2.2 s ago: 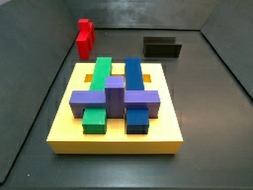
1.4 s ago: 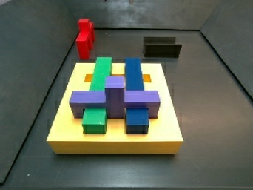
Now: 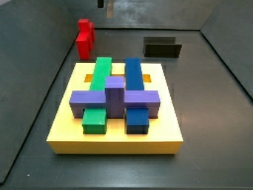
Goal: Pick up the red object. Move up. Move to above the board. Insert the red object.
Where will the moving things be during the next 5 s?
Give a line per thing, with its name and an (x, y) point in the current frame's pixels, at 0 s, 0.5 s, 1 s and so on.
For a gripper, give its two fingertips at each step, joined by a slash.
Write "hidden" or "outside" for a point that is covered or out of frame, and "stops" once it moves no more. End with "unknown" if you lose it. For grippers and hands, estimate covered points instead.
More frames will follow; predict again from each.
robot gripper: (100, 8)/(110, 17) (96, 12)/(99, 22) (93, 16)/(90, 26) (89, 19)/(85, 29) (86, 22)/(82, 33) (86, 22)/(81, 33) (87, 22)/(81, 33) (87, 22)/(81, 34) (86, 24)/(82, 32) (85, 24)/(83, 30) (85, 23)/(83, 29)

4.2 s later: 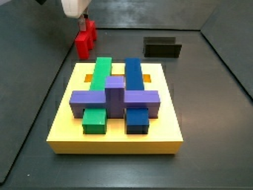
red three-pronged block: (86, 37) (86, 37) (86, 36) (85, 32) (81, 16) (75, 0) hidden (123, 0) (135, 0) (136, 0) (127, 0)

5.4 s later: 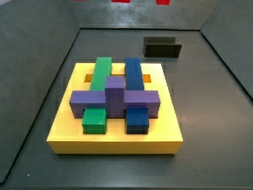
red three-pronged block: (121, 0) (119, 4) (118, 18) (118, 40) (119, 48) (119, 50) (118, 50) (118, 50) (117, 50) (117, 55) (117, 61)
robot gripper: outside outside outside (108, 30)/(128, 29) (109, 38)/(129, 38) (109, 40)/(128, 40) (108, 40)/(128, 40) (108, 40)/(128, 40) (107, 41)/(127, 40) (107, 46)/(127, 46) (108, 53)/(127, 53)

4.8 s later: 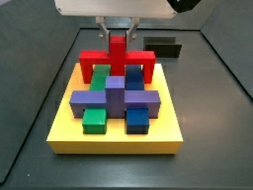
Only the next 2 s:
red three-pronged block: (117, 61) (117, 61) (117, 61) (118, 62) (119, 67)
robot gripper: (108, 53)/(127, 53) (108, 53)/(127, 53) (108, 52)/(127, 52) (109, 54)/(128, 54) (110, 59)/(128, 59)

